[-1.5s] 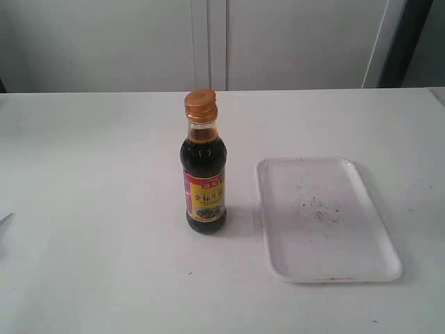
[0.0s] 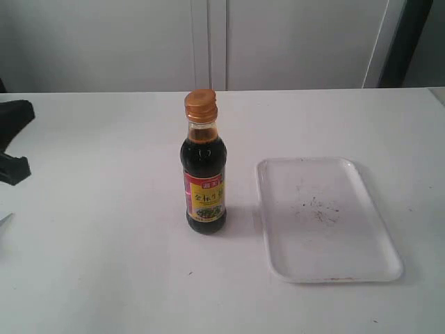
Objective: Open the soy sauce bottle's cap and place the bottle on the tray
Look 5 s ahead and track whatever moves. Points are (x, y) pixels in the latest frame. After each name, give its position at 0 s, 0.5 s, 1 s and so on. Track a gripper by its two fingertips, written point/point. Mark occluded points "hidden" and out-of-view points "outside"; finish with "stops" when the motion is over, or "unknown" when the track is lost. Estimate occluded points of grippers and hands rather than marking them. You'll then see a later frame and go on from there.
robot's left gripper: (32, 103)/(34, 104) (108, 110)/(145, 138) (143, 130)/(179, 167) (164, 128)/(197, 160) (194, 138)/(224, 171) (208, 144)/(237, 174) (209, 155)/(237, 186) (213, 157)/(233, 180) stops

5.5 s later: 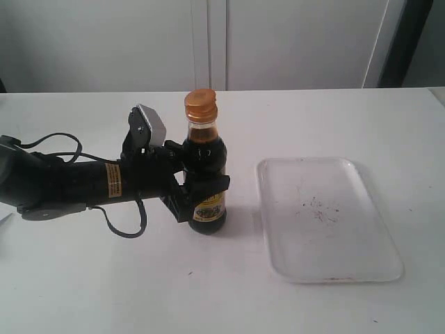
robot's right gripper: outside outside outside (354, 71)/(354, 71) (303, 108)/(303, 108) (258, 104)/(258, 104) (239, 99)/(239, 99) (226, 103)/(226, 103) (215, 105)/(215, 105) (207, 96)/(207, 96) (169, 73)/(169, 73)

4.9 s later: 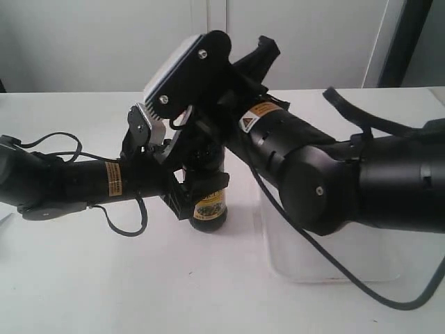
soy sauce bottle with orange flip cap: (204, 162) (204, 162) (204, 162) (204, 162) (204, 162) (221, 150) (238, 137) (272, 140) (309, 147) (314, 154) (313, 155)
robot's left gripper: (212, 155)/(232, 177) (212, 155)/(232, 177) (212, 155)/(232, 177) (212, 155)/(232, 177) (212, 155)/(232, 177) (211, 154)/(232, 174) (225, 133)/(250, 152) (300, 114)/(332, 136) (313, 138)/(344, 158) (318, 146)/(349, 167) (317, 136)/(361, 168)
robot's right gripper: (176, 77)/(176, 77) (186, 63)/(186, 63) (266, 51)/(266, 51) (296, 138)/(296, 138) (367, 172)/(367, 172) (393, 149)/(393, 149) (411, 128)/(411, 128) (421, 143)/(421, 143) (421, 134)/(421, 134) stops

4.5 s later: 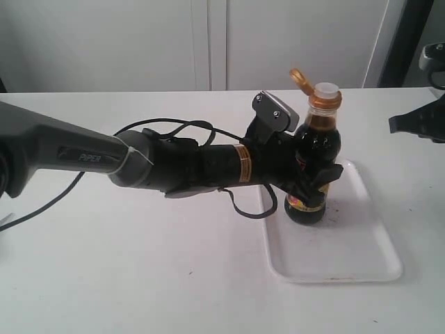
robot's left gripper: (318, 146)/(349, 167) (317, 136)/(361, 168) (313, 115)/(360, 149) (319, 67)/(374, 101) (277, 10)/(330, 37) (222, 22)/(225, 23) (128, 32)/(131, 34) (159, 125)/(162, 127) (110, 147)/(113, 148) (39, 143)/(42, 143) (20, 163)/(24, 163)
robot's right gripper: (420, 132)/(420, 132) (420, 132)/(420, 132) (419, 131)/(419, 131) (419, 131)/(419, 131) (419, 131)/(419, 131) (419, 131)/(419, 131) (418, 135)/(418, 135) (418, 138)/(418, 138) (417, 142)/(417, 142) (429, 98)/(429, 98) outside

